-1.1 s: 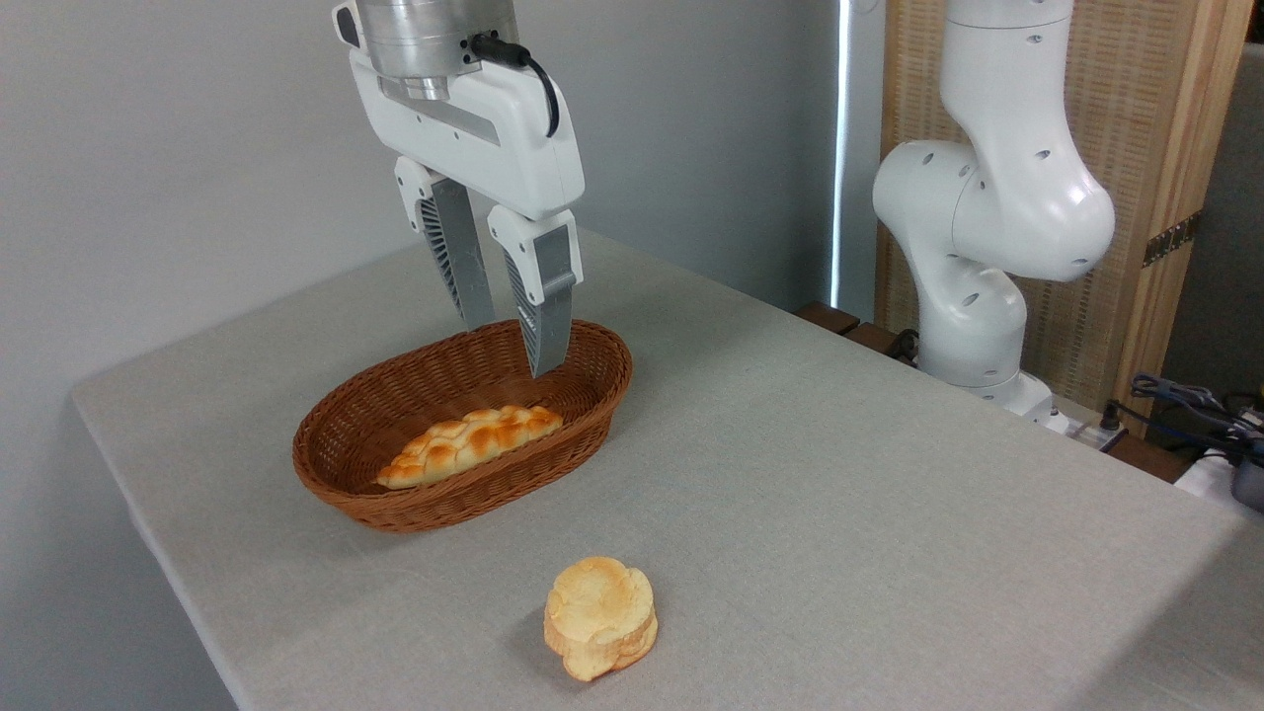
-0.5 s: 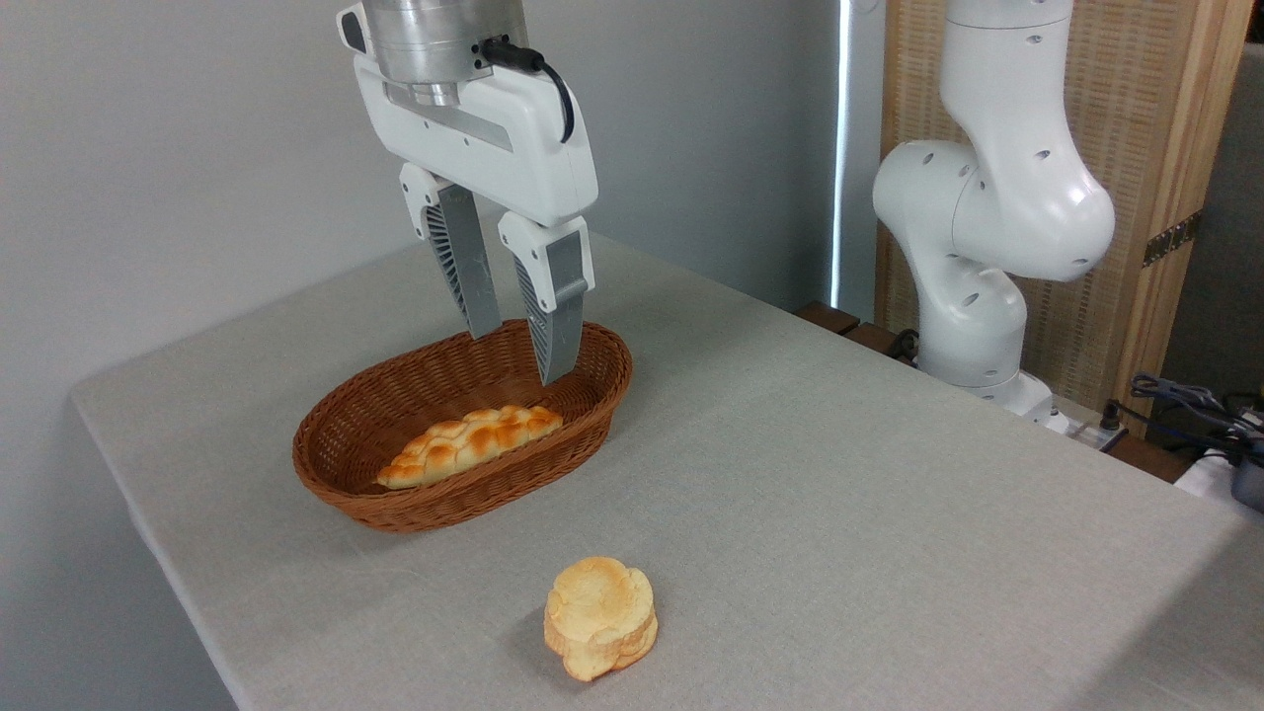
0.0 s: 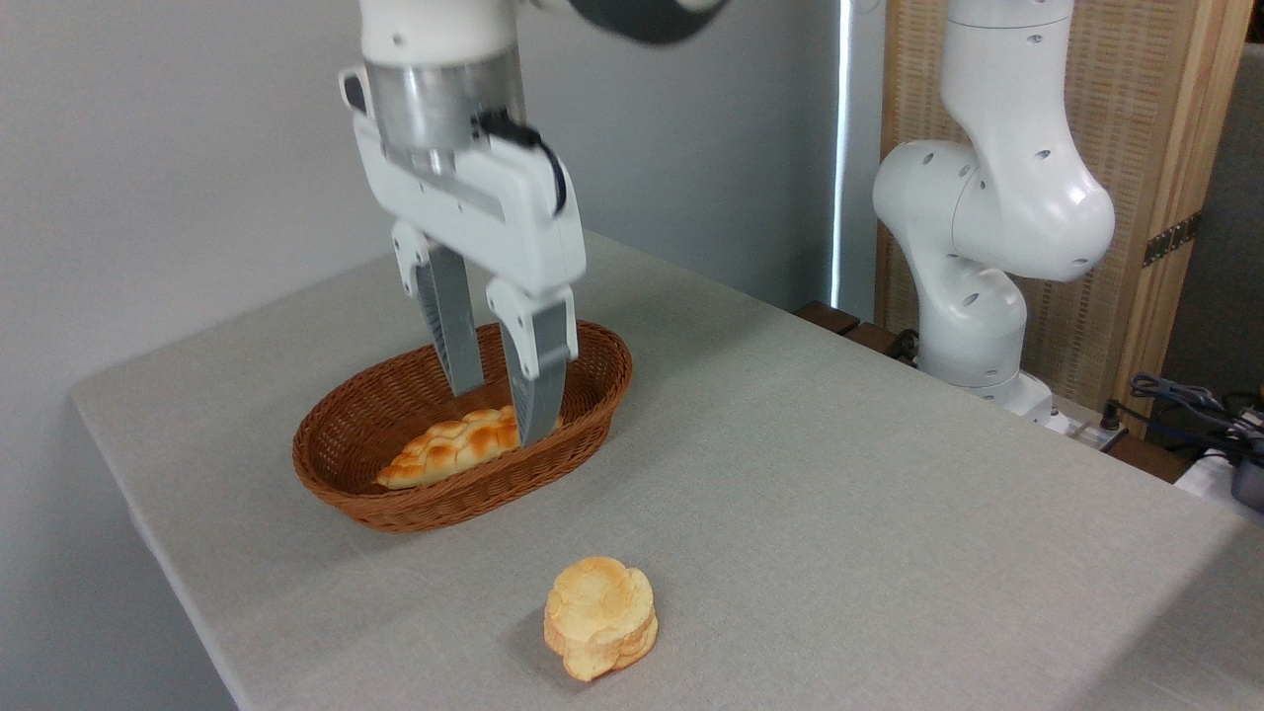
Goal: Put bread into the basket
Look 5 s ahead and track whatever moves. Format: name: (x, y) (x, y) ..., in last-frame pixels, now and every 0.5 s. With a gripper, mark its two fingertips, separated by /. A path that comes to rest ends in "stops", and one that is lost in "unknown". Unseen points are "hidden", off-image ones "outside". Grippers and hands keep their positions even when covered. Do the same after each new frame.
round golden bread roll: (600, 618) (600, 618) (600, 618) (600, 618) (599, 617) (598, 615) (542, 469) (516, 418) (501, 400) (511, 383) (536, 366)
white gripper with grey fingers: (466, 391)/(533, 442) (545, 500)/(617, 558) (567, 550)/(636, 607) (572, 580)/(637, 635) (569, 587)/(635, 642) (577, 589)/(626, 636) (522, 440)/(566, 482) (488, 374)/(533, 414) (464, 338)/(511, 376) (449, 325)/(500, 365) (440, 327)/(496, 371)

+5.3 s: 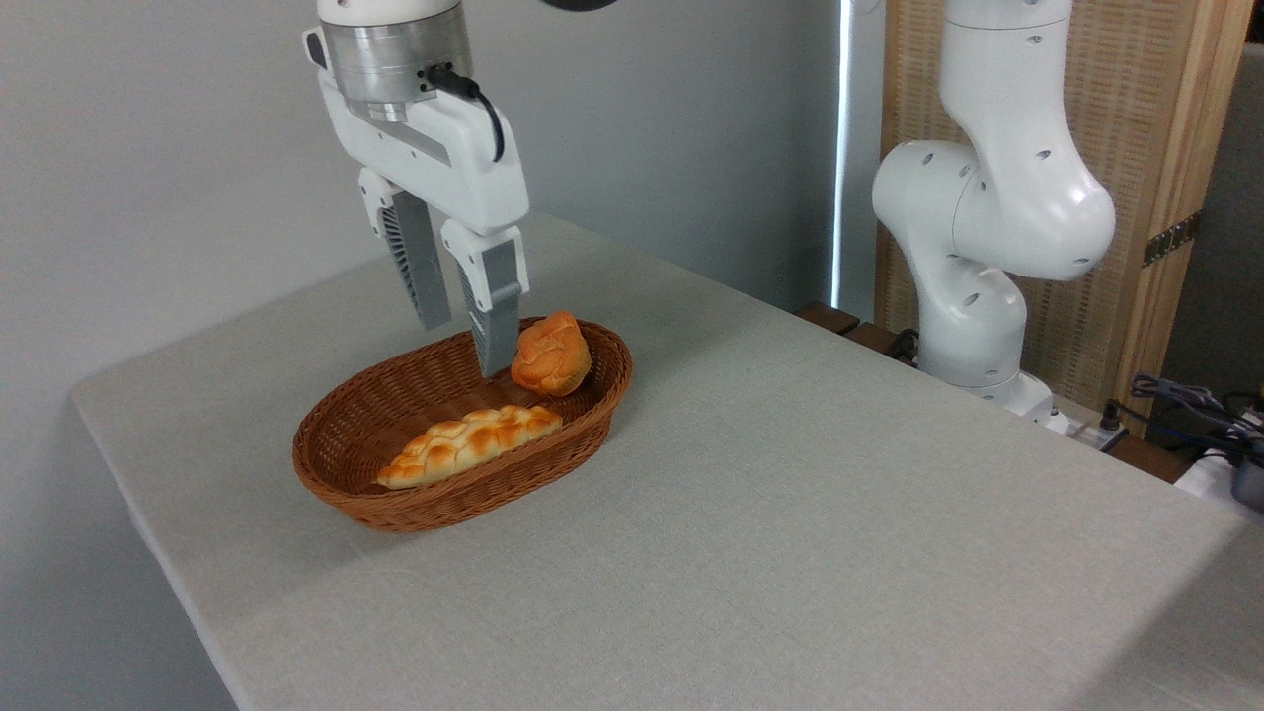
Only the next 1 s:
white gripper with grey fingers: (435, 328)/(494, 375) (452, 336)/(513, 384) (469, 344)/(533, 393)

